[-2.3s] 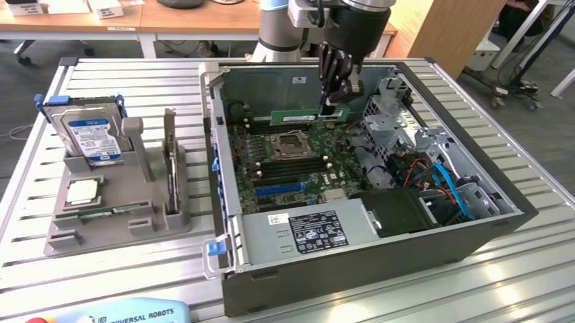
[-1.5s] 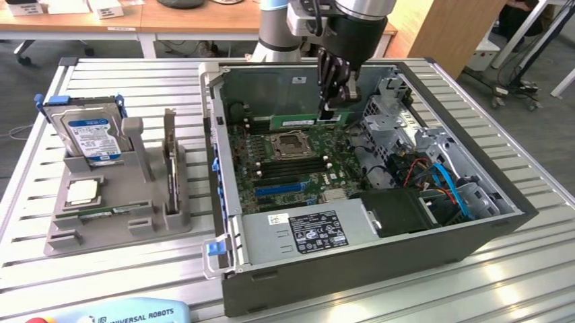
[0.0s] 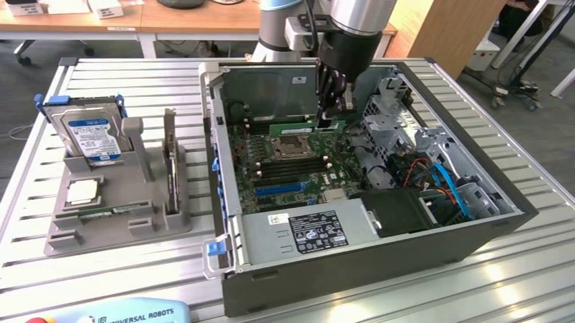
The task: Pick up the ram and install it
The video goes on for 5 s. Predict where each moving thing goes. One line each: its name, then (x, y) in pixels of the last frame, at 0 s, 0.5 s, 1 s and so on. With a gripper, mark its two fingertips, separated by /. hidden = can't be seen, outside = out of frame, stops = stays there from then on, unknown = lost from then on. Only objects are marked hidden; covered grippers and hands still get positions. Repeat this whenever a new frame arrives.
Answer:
green RAM stick: (307, 128) (307, 131) (306, 133) (306, 136) (305, 139) (305, 141) stops
gripper: (321, 125)/(322, 125) (321, 127)/(321, 128) (320, 130)/(320, 131) (319, 133)/(319, 134) (318, 136)/(318, 137) (318, 137)/(318, 138) (318, 137)/(318, 138) (317, 137)/(317, 137) (317, 137)/(317, 138) (316, 140)/(316, 140) (316, 142)/(316, 142)

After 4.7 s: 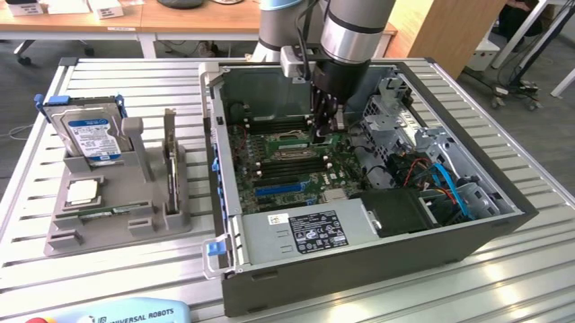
green RAM stick: (304, 144) (303, 146) (303, 148) (302, 148) (302, 149) (302, 150) (301, 149) (300, 150) (300, 151) stops

